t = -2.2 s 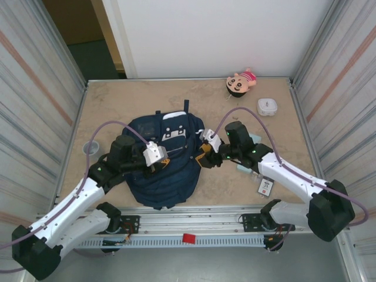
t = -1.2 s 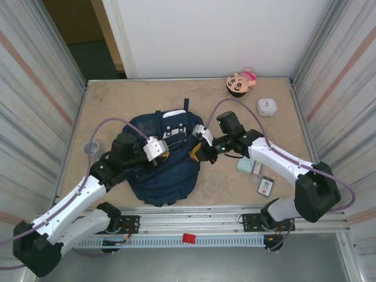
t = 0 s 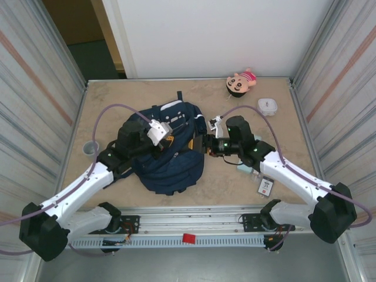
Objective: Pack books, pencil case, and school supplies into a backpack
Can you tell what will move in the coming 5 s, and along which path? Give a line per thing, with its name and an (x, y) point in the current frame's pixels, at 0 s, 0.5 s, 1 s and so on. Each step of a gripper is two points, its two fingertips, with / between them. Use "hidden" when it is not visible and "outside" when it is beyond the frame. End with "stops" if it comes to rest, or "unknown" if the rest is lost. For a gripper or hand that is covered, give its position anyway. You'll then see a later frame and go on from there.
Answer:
navy blue backpack: (168, 147) (169, 150) (169, 150) (169, 150) (168, 150) (168, 150) (168, 150) (169, 149) (177, 146) (178, 147) (184, 148)
robot's left gripper: (172, 135)/(172, 136) (177, 140)/(177, 141) (174, 140)/(176, 143) (175, 164)/(185, 169) (171, 168)/(181, 168) (175, 167)/(185, 167) (177, 167)/(181, 167) (170, 170)/(171, 170) (167, 169)/(167, 169) (169, 167)/(170, 167) (163, 164)/(163, 164)
robot's right gripper: (189, 144)/(196, 146) (183, 136)/(189, 142) (179, 135)/(180, 136) (179, 138)/(180, 140) (179, 138)/(180, 140) (177, 139)/(179, 140) (176, 139)/(178, 140) (182, 135)/(183, 137) (183, 127)/(188, 134) (180, 140)/(180, 141) (189, 124)/(194, 131)

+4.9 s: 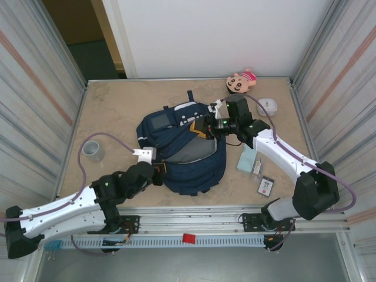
navy blue backpack: (184, 147) (184, 148) (184, 148) (183, 149) (184, 150) (184, 152) (181, 145) (176, 136) (175, 134) (175, 134) (172, 136)
robot's left gripper: (163, 164)/(163, 164) (166, 165)/(166, 165) (160, 159)/(160, 159) (162, 163)/(162, 163) (151, 156)/(152, 156) (141, 150)/(147, 150) (127, 143)/(139, 140) (127, 143)/(140, 139) (130, 144)/(142, 140) (158, 131)/(170, 130) (156, 147)/(167, 147)
robot's right gripper: (191, 127)/(193, 129) (180, 140)/(183, 143) (191, 133)/(192, 134) (184, 140)/(187, 144) (185, 130)/(186, 131) (187, 128)/(188, 129) (178, 119)/(179, 120) (169, 130)/(176, 136) (177, 144)/(188, 151) (194, 115)/(203, 121) (187, 142)/(196, 146)

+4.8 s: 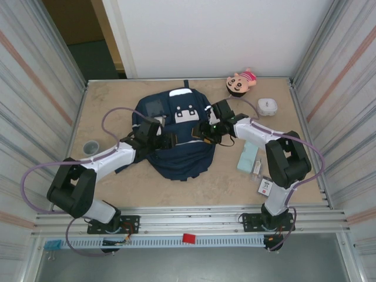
navy blue backpack: (176, 133) (168, 141) (164, 144) (164, 144) (164, 144) (164, 144) (164, 144) (164, 144) (164, 144) (164, 140) (170, 145)
light blue pencil case: (249, 153) (249, 153) (249, 153) (246, 153) (242, 153) (241, 153) (242, 150) (242, 134) (237, 131) (235, 133) (222, 140)
robot's left gripper: (162, 138)/(174, 137) (142, 154)/(155, 152) (138, 143)/(151, 142) (140, 143)/(154, 142) (140, 143)/(154, 142) (140, 142)/(154, 142) (140, 142)/(153, 142) (161, 142)/(169, 155) (163, 149)/(165, 167) (161, 154)/(162, 162) (163, 142)/(163, 143)
robot's right gripper: (193, 134)/(202, 138) (187, 142)/(198, 146) (245, 137)/(261, 143) (241, 146)/(258, 151) (232, 147)/(251, 150) (231, 157)/(249, 159) (235, 158)/(247, 158) (235, 133)/(247, 136) (229, 137)/(240, 140) (226, 139)/(238, 141) (219, 144)/(231, 140)

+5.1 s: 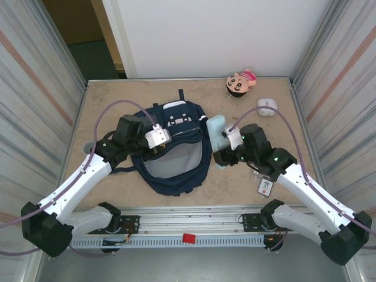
light blue pencil case: (219, 142) (197, 163) (176, 162) (171, 158) (170, 156) (170, 153) (168, 143) (173, 136) (175, 134) stops
robot's left gripper: (164, 141)/(164, 142) (164, 133)/(164, 134) (165, 132)/(165, 133) (165, 131)/(165, 131) (166, 127)/(166, 128) (166, 125)/(166, 125) (166, 124)/(166, 125) (164, 124)/(164, 124) (163, 129)/(163, 130) stops
robot's right gripper: (215, 152)/(226, 145) (204, 171)/(208, 157) (186, 165)/(185, 151) (184, 159)/(187, 143) (186, 164)/(195, 158) (172, 163)/(180, 162) (165, 147)/(171, 146) (169, 144)/(177, 144) (192, 151)/(201, 151) (254, 150)/(265, 157) (256, 167)/(267, 174)

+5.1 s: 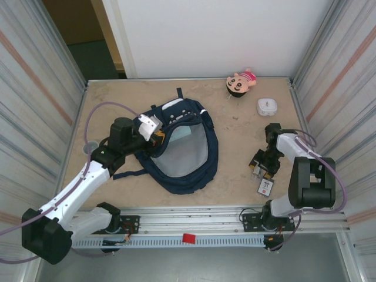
small black and white labelled pack: (266, 186) (266, 186) (264, 185) (261, 184) (259, 183) (257, 182) (253, 177) (248, 172) (208, 155) (179, 155) (176, 155)
robot's right gripper: (254, 169)/(265, 175) (257, 165)/(268, 176) (262, 174)/(270, 187) (253, 174)/(260, 183) (255, 175)/(267, 187) (251, 178)/(264, 188) (250, 179)/(261, 187) (248, 170)/(258, 178) (200, 146)/(208, 152) (182, 141)/(192, 152) (202, 136)/(210, 146)

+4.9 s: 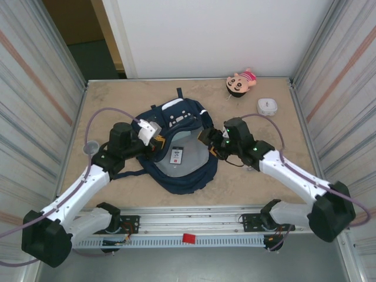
navy blue backpack: (177, 146) (178, 144) (178, 141) (181, 140) (185, 140) (189, 139) stops
robot's left gripper: (163, 138)/(164, 138) (179, 151)/(179, 151) (186, 144)/(186, 145) (165, 133)/(172, 139) (151, 143)/(160, 145) (160, 144)/(166, 144) (162, 146)/(167, 147) (164, 148)/(165, 148) (162, 148)/(164, 148) (164, 150)/(164, 150) (163, 145)/(163, 146)
robot's right gripper: (199, 137)/(208, 147) (199, 136)/(207, 145) (195, 139)/(200, 145) (205, 132)/(205, 133) (205, 131)/(206, 132) (207, 130)/(207, 131) (206, 130)/(207, 131) (206, 130)/(207, 131) (206, 130)/(207, 131) (206, 130)/(207, 131) (207, 133)/(208, 133)

